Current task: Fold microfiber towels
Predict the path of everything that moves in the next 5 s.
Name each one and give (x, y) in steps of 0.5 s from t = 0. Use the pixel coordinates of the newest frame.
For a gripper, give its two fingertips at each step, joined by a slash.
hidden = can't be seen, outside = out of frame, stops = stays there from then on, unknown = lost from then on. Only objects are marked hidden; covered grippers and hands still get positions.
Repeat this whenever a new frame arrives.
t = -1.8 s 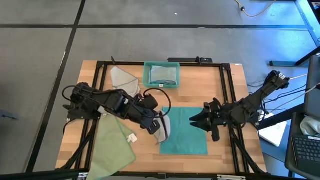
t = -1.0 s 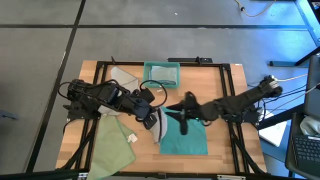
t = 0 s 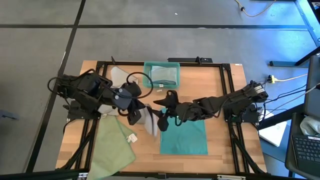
gray waffle-weave towel: (149, 120) (145, 118) (142, 116) (140, 114) (141, 114) (145, 113) (153, 110) (162, 106) (166, 106) (166, 119) (167, 136)
robot's left gripper: (145, 107)/(145, 107) (140, 105)/(140, 105) (136, 100)/(136, 100) (134, 98)/(134, 98) (133, 98)/(133, 98) (126, 102)/(126, 102) (129, 103)/(129, 103) (130, 92)/(130, 92) (130, 93)/(130, 93) (128, 113)/(128, 113) (129, 112)/(129, 112)
robot's right gripper: (150, 110)/(153, 102) (150, 114)/(154, 107) (157, 117)/(160, 112) (157, 119)/(159, 115) (162, 118)/(162, 118) (174, 109)/(175, 109) (189, 106)/(189, 106) (200, 99)/(200, 99) (199, 93)/(199, 92) (209, 125)/(209, 124) (206, 125)/(206, 125)

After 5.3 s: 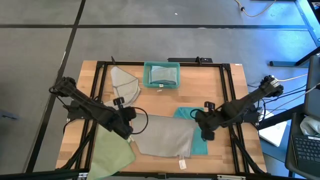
gray waffle-weave towel: (163, 135) (167, 127) (169, 122) (172, 116) (179, 132) (174, 137) (168, 132) stops
robot's left gripper: (131, 113)/(131, 113) (134, 103)/(134, 103) (139, 103)/(139, 103) (140, 106)/(140, 106) (132, 132)/(132, 132) (130, 110)/(130, 110) (136, 114)/(136, 114) (133, 113)/(133, 113) (154, 132)/(154, 133) (154, 132)/(153, 138) (153, 125)/(153, 130)
robot's right gripper: (200, 122)/(200, 122) (202, 102)/(203, 102) (204, 102)/(205, 102) (204, 105)/(204, 105) (219, 138)/(219, 137) (216, 121)/(216, 120) (208, 117)/(208, 116) (201, 130)/(201, 130) (201, 130)/(201, 129) (199, 130)/(199, 130) (198, 130)/(198, 129)

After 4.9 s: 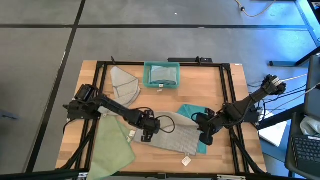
robot's left gripper: (153, 126)/(153, 131) (153, 127)/(152, 133) (154, 128)/(153, 133) (153, 130)/(152, 135) (153, 129)/(152, 134) (151, 132)/(151, 133) (150, 132)/(150, 133) (150, 132)/(149, 135) (148, 132)/(148, 134) (151, 127)/(150, 130) (149, 127)/(148, 128)

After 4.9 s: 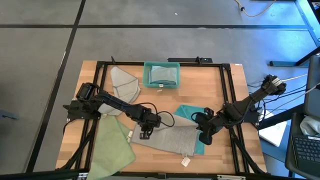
robot's left gripper: (149, 127)/(149, 129) (146, 127)/(146, 127) (142, 124)/(142, 124) (139, 118)/(139, 118) (140, 104)/(140, 104) (139, 106)/(139, 106) (133, 111)/(133, 111) (131, 124)/(131, 124) (131, 132)/(131, 132) (132, 131)/(133, 134) (133, 124)/(133, 127)
robot's right gripper: (197, 129)/(197, 129) (196, 128)/(196, 128) (197, 138)/(197, 137) (202, 128)/(202, 128) (206, 113)/(206, 113) (204, 120)/(204, 120) (197, 136)/(197, 136) (196, 148)/(196, 147) (197, 151)/(197, 151) (196, 154)/(196, 151) (202, 142)/(203, 139)

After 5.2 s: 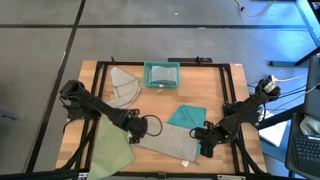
robot's left gripper: (141, 126)/(141, 129) (144, 120)/(144, 123) (139, 121)/(138, 123) (142, 121)/(142, 123) (142, 120)/(141, 122) (142, 119)/(141, 121) (140, 116)/(139, 121) (142, 115)/(141, 120) (139, 118)/(138, 123) (140, 118)/(139, 124) (142, 118)/(141, 123)
robot's right gripper: (199, 143)/(200, 140) (194, 138)/(195, 132) (196, 140)/(197, 134) (195, 137)/(196, 132) (194, 139)/(194, 134) (194, 139)/(194, 134) (193, 140)/(193, 135) (192, 141)/(192, 136) (194, 141)/(195, 136) (193, 138)/(194, 133) (191, 135)/(191, 130)

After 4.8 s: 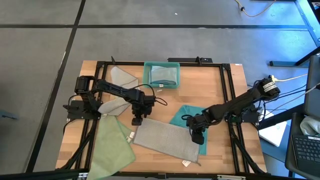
gray waffle-weave towel: (166, 139) (166, 140) (167, 140) (172, 141) (177, 142) stops
robot's left gripper: (141, 119)/(140, 124) (143, 116)/(143, 122) (141, 118)/(141, 122) (151, 125)/(151, 125) (165, 122)/(165, 122) (168, 122)/(168, 122) (167, 121)/(167, 121) stops
robot's right gripper: (192, 138)/(193, 132) (189, 132)/(190, 127) (193, 134)/(194, 129) (201, 129)/(202, 124) (190, 130)/(192, 126) (173, 139)/(177, 135) (164, 143)/(170, 139) (167, 139)/(174, 134) (168, 143)/(175, 139) (173, 139)/(180, 136) (170, 143)/(177, 139)

